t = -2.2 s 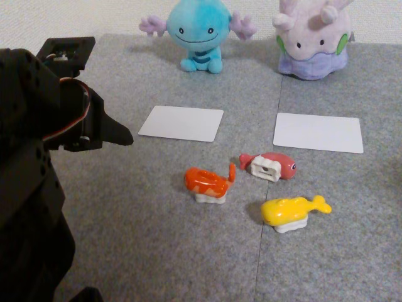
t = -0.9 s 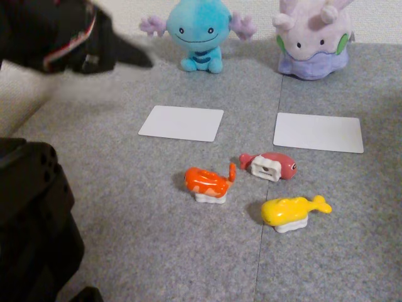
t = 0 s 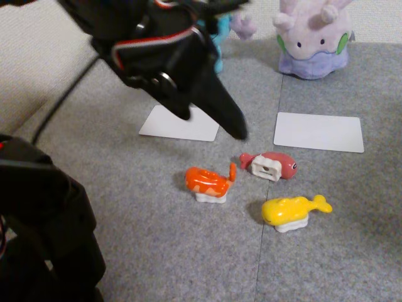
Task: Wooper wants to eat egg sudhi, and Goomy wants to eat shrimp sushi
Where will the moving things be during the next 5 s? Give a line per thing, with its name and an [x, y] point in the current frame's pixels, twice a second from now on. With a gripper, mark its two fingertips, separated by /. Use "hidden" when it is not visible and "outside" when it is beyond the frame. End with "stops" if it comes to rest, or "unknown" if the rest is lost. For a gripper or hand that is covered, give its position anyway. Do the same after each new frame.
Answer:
yellow egg sushi fish toy: [294, 213] [294, 213] [294, 213] [294, 213] [294, 213] [291, 209] [279, 182] [263, 142] [217, 51] [189, 78] [175, 101]
gripper: [192, 121]/[227, 131] [241, 147]/[274, 166] [258, 185]/[289, 209] [268, 201]/[298, 226] [272, 200]/[301, 226] [273, 209]/[293, 228] [276, 207]/[277, 208] [260, 147]/[261, 148] [199, 32]/[200, 33] [163, 51]/[164, 51] [177, 116]/[178, 117]

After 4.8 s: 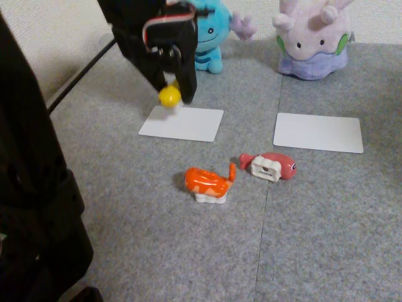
yellow egg sushi fish toy: [173, 94] [177, 110] [181, 119] [182, 119] [182, 119] [182, 119] [182, 119] [182, 119] hidden hidden hidden
gripper: [174, 97]/[175, 97] [180, 125]/[181, 125] [181, 126]/[200, 127] [173, 95]/[226, 96] [145, 72]/[209, 57] [168, 106]/[221, 74] [164, 166]/[204, 133] [176, 195]/[210, 156] [168, 224]/[195, 195] [181, 220]/[205, 191] [190, 216]/[205, 198]

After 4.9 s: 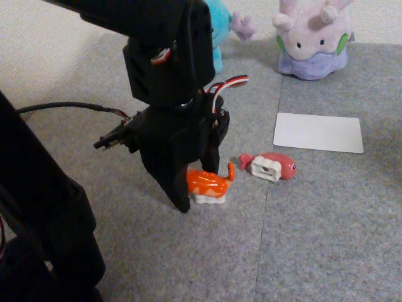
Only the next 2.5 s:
orange shrimp sushi fish toy: [209, 185] [209, 185] [210, 189] [211, 190] [209, 186] [193, 167]
gripper: [188, 215]/[203, 197] [197, 218]/[212, 200] [203, 212]/[206, 208] [202, 212]/[205, 209] [200, 204]/[204, 202] [191, 159]/[194, 157]

